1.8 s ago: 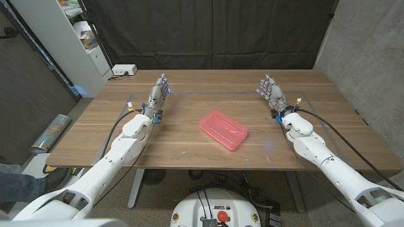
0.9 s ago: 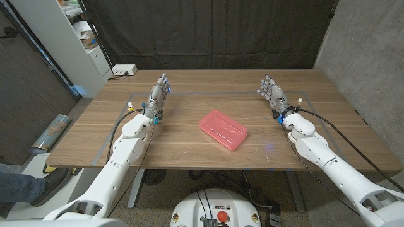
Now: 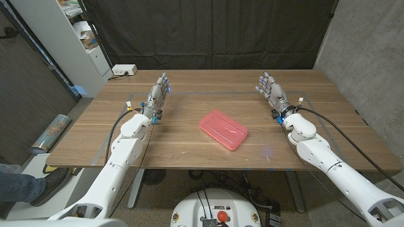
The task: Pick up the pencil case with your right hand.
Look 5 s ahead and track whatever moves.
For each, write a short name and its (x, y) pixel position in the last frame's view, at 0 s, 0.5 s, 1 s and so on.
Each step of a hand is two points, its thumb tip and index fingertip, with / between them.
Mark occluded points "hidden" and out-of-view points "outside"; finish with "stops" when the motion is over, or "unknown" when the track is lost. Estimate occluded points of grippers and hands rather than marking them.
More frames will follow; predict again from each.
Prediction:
right robot hand: (270, 77)/(265, 72) (268, 76)/(264, 71) (265, 75)/(263, 71) (262, 75)/(261, 71) (259, 74)/(258, 71) (257, 74)/(256, 70) (255, 73)/(254, 70) (252, 75)/(252, 70) (247, 77)/(250, 71) (244, 78)/(247, 72) (240, 81)/(244, 72)

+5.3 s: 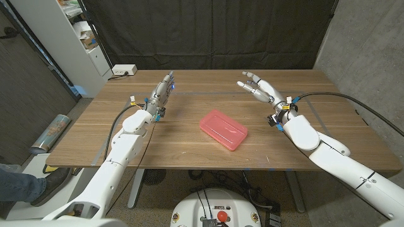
right robot hand: (237, 83)/(242, 73) (234, 85)/(240, 73) (230, 87)/(237, 74) (225, 91)/(234, 76) (222, 94)/(232, 78) (219, 98)/(229, 79) (217, 101)/(227, 81) (214, 103)/(224, 82) (213, 106)/(223, 83) (212, 108)/(222, 86) (210, 112)/(222, 88)

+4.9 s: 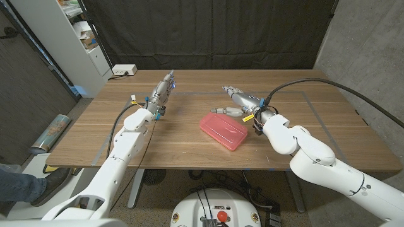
right robot hand: (211, 111)/(222, 87) (209, 115)/(222, 91) (207, 119)/(220, 93) (206, 122)/(218, 95) (205, 124)/(218, 98) (205, 125)/(218, 100) (205, 127)/(218, 101) (204, 129)/(218, 103) (205, 131)/(218, 105) stops

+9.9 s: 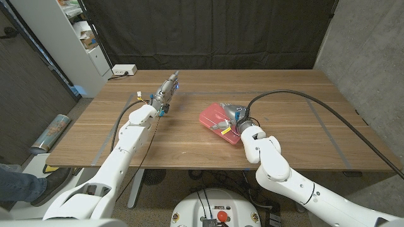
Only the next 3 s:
pink plastic pencil case: (223, 123) (222, 120) (220, 117) (219, 112) (218, 108) (216, 104) (215, 102)
right robot hand: (210, 129)/(220, 104) (209, 125)/(219, 100) (207, 123)/(216, 98) (206, 118)/(214, 92) (205, 114)/(212, 87) (204, 111)/(210, 83) (203, 109)/(209, 81)

